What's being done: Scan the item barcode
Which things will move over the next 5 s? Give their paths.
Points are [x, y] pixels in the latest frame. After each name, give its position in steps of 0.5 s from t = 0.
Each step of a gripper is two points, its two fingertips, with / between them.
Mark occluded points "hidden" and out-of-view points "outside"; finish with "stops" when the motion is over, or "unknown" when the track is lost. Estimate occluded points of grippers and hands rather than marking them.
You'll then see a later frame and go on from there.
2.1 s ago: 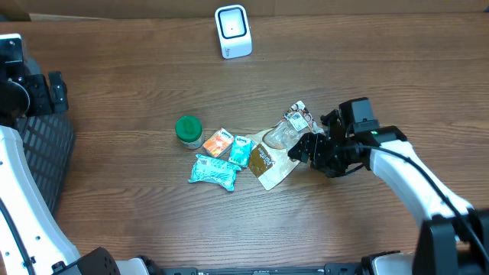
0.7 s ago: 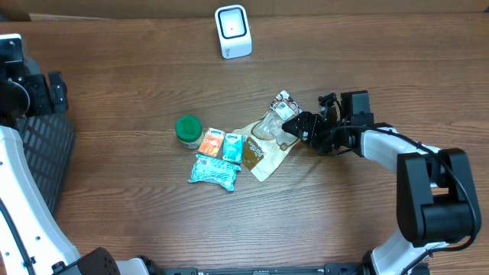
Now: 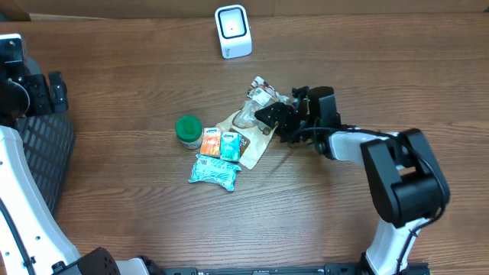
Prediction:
beige and brown snack pouch: [250, 124] [242, 121] [248, 121] [271, 136] [259, 132] [258, 108] [264, 50] hidden [256, 28] [257, 34] [262, 36]
robot's right gripper: [257, 117]/[270, 127] [237, 124]/[248, 130] [254, 130]/[254, 131] [278, 142]/[278, 142] [268, 141]/[268, 140] [267, 136]/[267, 136] [275, 41]/[276, 41] [276, 20]/[276, 20] [264, 40]/[265, 40] [266, 40]/[266, 40] [271, 42]/[271, 42]

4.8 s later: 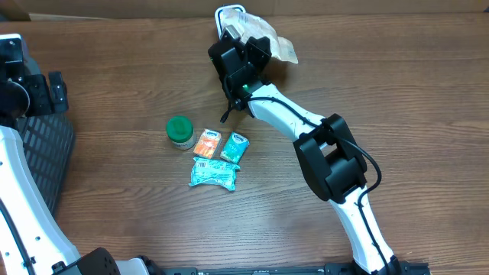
beige and brown snack pouch: [258, 38] [300, 46] [360, 82] [364, 114] [362, 121] [367, 127] [371, 132] [375, 136] stops
robot's right gripper: [267, 42]/[267, 42] [299, 50]/[299, 50] [381, 88]/[381, 88] [366, 127]/[366, 127] [367, 127]/[367, 128] [376, 128]/[392, 150] [378, 118]/[401, 146] [314, 119]/[346, 131] [271, 122]/[301, 127] [229, 137]/[239, 137] [215, 156]/[219, 156]

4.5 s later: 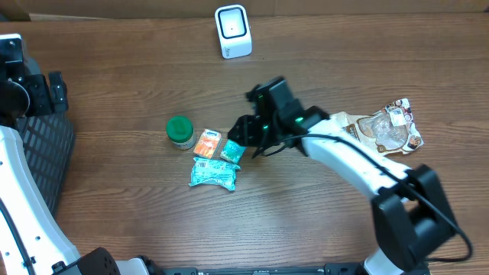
small teal tissue pack: [235, 147] [236, 145] [237, 142] [239, 142] [240, 142] hidden [255, 126] [250, 128] [246, 128] [250, 131] [255, 134]
robot's right gripper: [229, 137]/[239, 137] [215, 156]/[219, 156] [240, 162]/[243, 162] [265, 138]/[270, 138] [233, 122]/[233, 122] [231, 148]/[231, 148] [272, 133]/[272, 133] [251, 115]/[260, 116] [232, 122]/[246, 119] [223, 134]/[239, 131] [236, 141]/[253, 139]

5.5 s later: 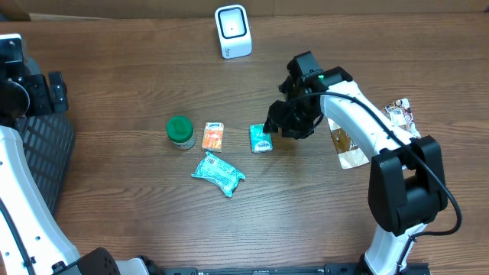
small teal tissue pack: [261, 137] [261, 137] [260, 137] [257, 123] [253, 112] [248, 111] [243, 110] [252, 126] [256, 73] hidden [227, 8]
robot's right gripper: [265, 132]/[281, 135] [267, 144]/[276, 146] [263, 146]/[268, 148] [260, 143]/[260, 144] [263, 117]/[263, 118] [263, 108]/[263, 108] [258, 112]/[258, 113] [254, 140]/[254, 141] [267, 91]/[267, 91] [258, 12]/[259, 12] [238, 9]/[238, 9]

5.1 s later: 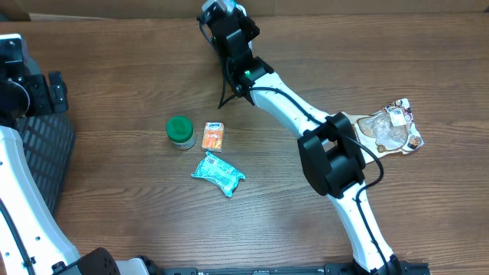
small teal tissue pack: [227, 8] [232, 12] [235, 15] hidden [309, 77] [333, 131] [337, 157] [336, 157] hidden hidden hidden
robot's right gripper: [237, 14]/[237, 13] [247, 20]/[247, 20] [245, 33]/[245, 33] [247, 38]/[247, 38] [327, 89]/[327, 89] [341, 140]/[351, 143] [308, 115]/[327, 120] [221, 124]/[230, 124] [206, 141]/[214, 141] [215, 147]/[223, 147] [218, 145]/[225, 146]

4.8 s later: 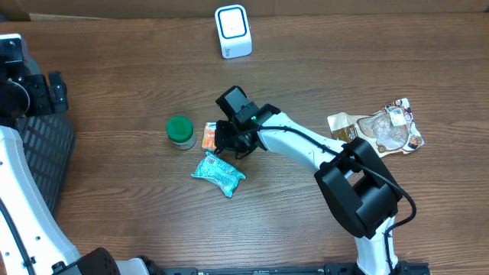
small orange tissue pack: [213, 137] [213, 137] [235, 135] [252, 137] [254, 139] [254, 139] [254, 134] [261, 108] [262, 91] [261, 90] [265, 103]
robot's right gripper: [217, 144]/[226, 145] [220, 145]/[222, 146] [239, 149]/[239, 149] [259, 142]/[261, 141] [261, 138]/[273, 137] [259, 143]/[268, 144] [263, 147]/[263, 147] [272, 111]/[272, 111] [272, 101]/[272, 101] [272, 94]/[272, 94] [272, 114]/[272, 114]

